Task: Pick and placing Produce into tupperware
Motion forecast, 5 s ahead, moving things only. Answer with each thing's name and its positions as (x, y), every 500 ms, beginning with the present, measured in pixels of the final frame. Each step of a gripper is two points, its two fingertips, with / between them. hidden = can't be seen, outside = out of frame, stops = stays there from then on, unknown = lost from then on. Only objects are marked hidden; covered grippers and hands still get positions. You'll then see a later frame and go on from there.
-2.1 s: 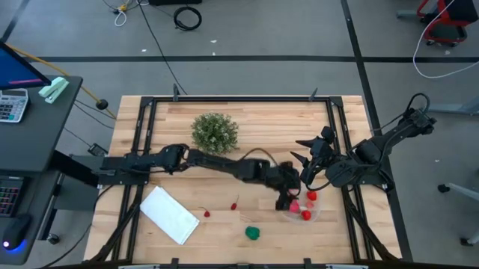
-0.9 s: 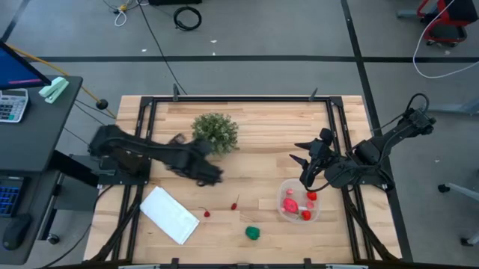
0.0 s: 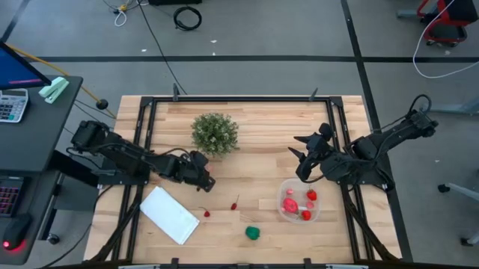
small pink produce piece: (209, 168) hidden hidden hidden hidden hidden hidden hidden (288, 188) stops
robot's left gripper: (205, 168)/(209, 172) (203, 162)/(211, 169) (202, 164)/(210, 170) (205, 162)/(210, 166) (211, 166)/(212, 166) (242, 165)/(242, 165) (280, 183)/(280, 183) (289, 189)/(289, 191) (251, 175)/(252, 182) (214, 148)/(217, 154) (189, 134)/(192, 140)
robot's right gripper: (288, 148)/(294, 138) (288, 147)/(294, 137) (288, 147)/(294, 137) (288, 147)/(294, 137) (288, 147)/(294, 137) (288, 147)/(294, 137) (289, 141)/(296, 131) (289, 143)/(295, 133) (289, 143)/(295, 133) (288, 151)/(293, 141) (277, 157)/(282, 147)

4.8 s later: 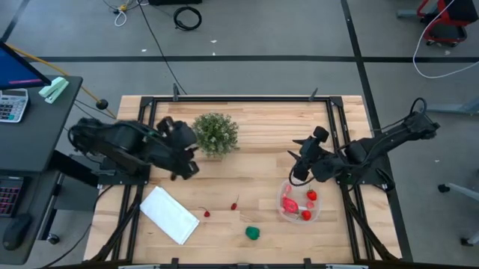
robot's left gripper: (194, 141)/(198, 147) (185, 115)/(189, 121) (185, 100)/(190, 106) stops
robot's right gripper: (288, 151)/(293, 141) (260, 176)/(263, 167) (238, 194)/(241, 185) (236, 196)/(240, 188) (236, 200)/(240, 192) (236, 198)/(239, 192) (237, 199)/(238, 195) (237, 198)/(237, 197) (253, 184)/(253, 184) (285, 188)/(285, 187) (279, 190)/(282, 185)

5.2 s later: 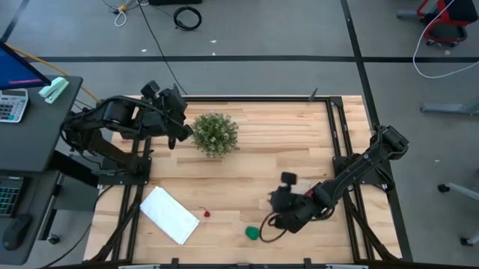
robot's right gripper: (269, 198)/(270, 192) (256, 212)/(256, 207) (255, 220)/(257, 210) (253, 232)/(256, 220) (255, 236)/(257, 225) (247, 241)/(247, 228) (249, 240)/(251, 227) (250, 239)/(252, 227) (253, 237)/(256, 223) (256, 236)/(259, 222) (258, 234)/(262, 222)

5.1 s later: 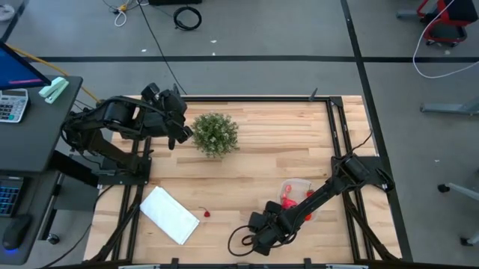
robot's left gripper: (182, 102)/(186, 107) (182, 102)/(186, 107) (182, 102)/(186, 107) (182, 102)/(186, 107) (182, 102)/(186, 107) (184, 108)/(188, 113) (187, 154)/(190, 159) (195, 179)/(198, 183) (199, 190)/(202, 194) (204, 209)/(204, 214) (206, 211)/(207, 219)
robot's right gripper: (258, 234)/(262, 222) (262, 223)/(267, 211) (289, 197)/(297, 187) (298, 197)/(306, 188) (295, 200)/(304, 190) (293, 197)/(302, 188) (283, 200)/(290, 189) (281, 196)/(287, 185) (277, 186)/(284, 174) stops

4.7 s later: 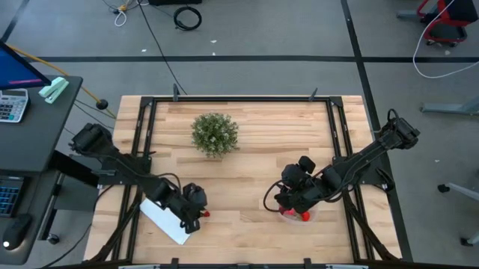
red cherry with stem: (207, 214) (207, 214) (207, 213) (224, 207) (256, 196) (277, 196) (288, 200) (289, 197) (289, 197) (289, 197) hidden
robot's left gripper: (204, 210)/(205, 215) (207, 210)/(208, 220) (206, 207)/(208, 217) (217, 208)/(218, 209) (260, 196)/(260, 197) (280, 194)/(280, 195) (292, 197)/(293, 200) (288, 191)/(289, 201) (251, 172)/(251, 182) (198, 163)/(199, 172) (194, 167)/(195, 177)
robot's right gripper: (276, 183)/(283, 172) (276, 183)/(283, 172) (276, 184)/(282, 172) (275, 183)/(282, 172) (278, 173)/(285, 162) (292, 171)/(298, 159) (292, 170)/(297, 157) (292, 170)/(297, 157) (292, 170)/(297, 157) (278, 196)/(281, 181) (247, 197)/(246, 181)

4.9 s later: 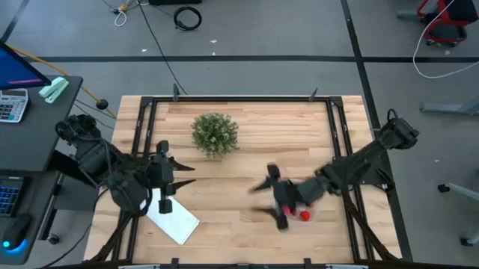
robot's left gripper: (195, 169)/(196, 178) (178, 146)/(181, 155) (172, 157)/(176, 165) (183, 181)/(185, 188) (206, 193)/(206, 202) (225, 175)/(224, 183) (221, 159)/(221, 167) (191, 145)/(191, 154) (167, 129)/(167, 138) (159, 132)/(158, 140) (173, 143)/(172, 152)
robot's right gripper: (252, 214)/(249, 197) (247, 164)/(246, 149) (254, 175)/(252, 160) (253, 172)/(251, 157) (252, 171)/(250, 156) (254, 172)/(252, 158) (274, 169)/(272, 156) (290, 168)/(287, 156) stops

